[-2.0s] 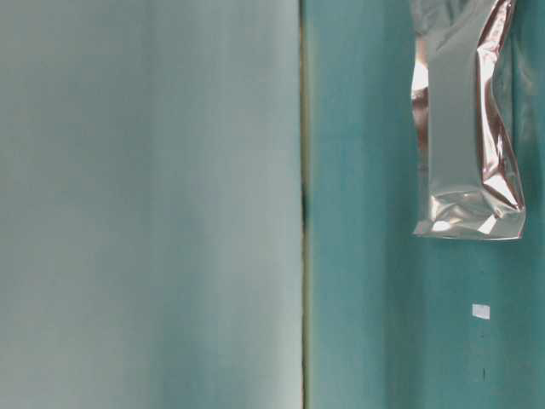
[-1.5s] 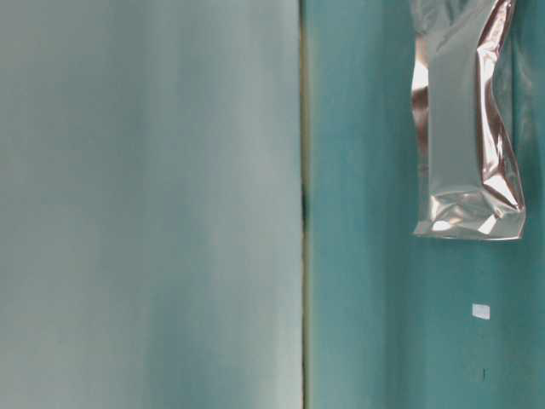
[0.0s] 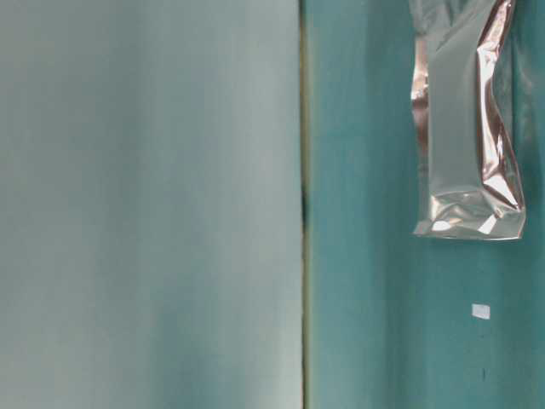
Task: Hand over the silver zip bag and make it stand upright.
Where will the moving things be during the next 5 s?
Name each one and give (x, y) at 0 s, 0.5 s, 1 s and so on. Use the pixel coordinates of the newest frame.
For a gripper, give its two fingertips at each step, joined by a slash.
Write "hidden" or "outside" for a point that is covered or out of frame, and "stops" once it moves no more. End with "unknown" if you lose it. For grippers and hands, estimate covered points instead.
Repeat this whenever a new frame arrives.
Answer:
silver zip bag: (466, 111) (466, 111) (466, 111) (466, 111) (461, 114) (450, 122) (351, 72) (304, 62) (303, 81) (307, 105) (307, 142)
left gripper: outside outside (433, 22)/(429, 20) (441, 23)/(449, 25) (448, 17)/(468, 26) (430, 25)/(440, 31) (243, 37)/(238, 38) (203, 35)/(198, 35) (214, 71)/(209, 71) (231, 105)/(226, 105) (231, 146)/(227, 146)
right gripper: outside outside outside outside outside outside outside outside outside (153, 395)/(161, 399) (178, 398)/(186, 402)

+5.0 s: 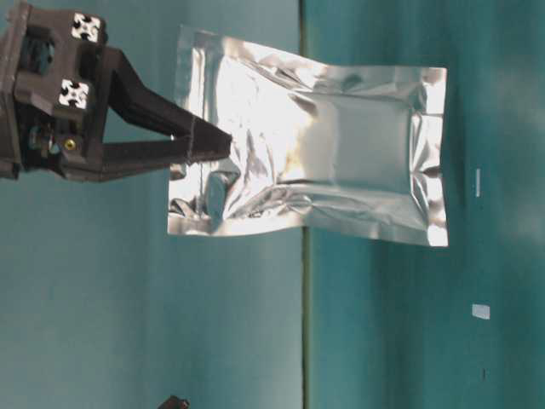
silver zip bag: (307, 142) (321, 164) (330, 170) (333, 171) (334, 171) (336, 170) stops
left gripper: (231, 146)/(227, 146) (244, 166)/(239, 166) (253, 172)/(249, 172) (257, 175)/(253, 175) (261, 174)/(257, 174) (263, 172)/(259, 172) (263, 173)/(259, 173) (264, 174)/(259, 174) (266, 174)/(262, 174) (271, 171)/(266, 171) (288, 161)/(256, 163)
right gripper: (178, 398)/(186, 402) (184, 400)/(192, 405) (191, 400)/(199, 405) (207, 397)/(215, 402) (242, 368)/(251, 378) (313, 307)/(315, 329) (381, 244)/(359, 280) (415, 187)/(379, 227) (421, 168)/(398, 189) (422, 168)/(413, 176) (423, 168)/(414, 176)

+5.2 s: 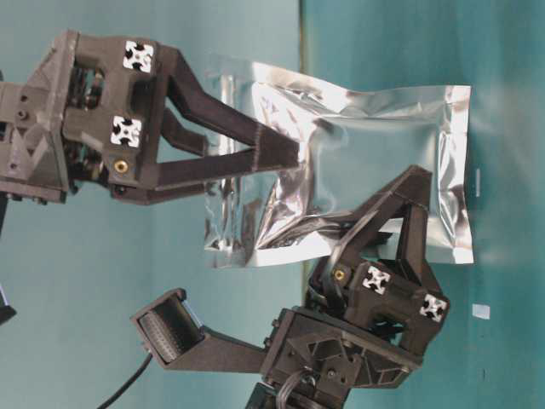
left gripper: (299, 154)/(247, 158) (255, 134)/(221, 139) (212, 113)/(195, 119) (178, 80)/(170, 95) (144, 48)/(144, 72) (131, 35)/(135, 63) (130, 35)/(135, 63) (130, 39)/(135, 65) (131, 40)/(137, 65) (133, 40)/(140, 65) (135, 41)/(142, 66)

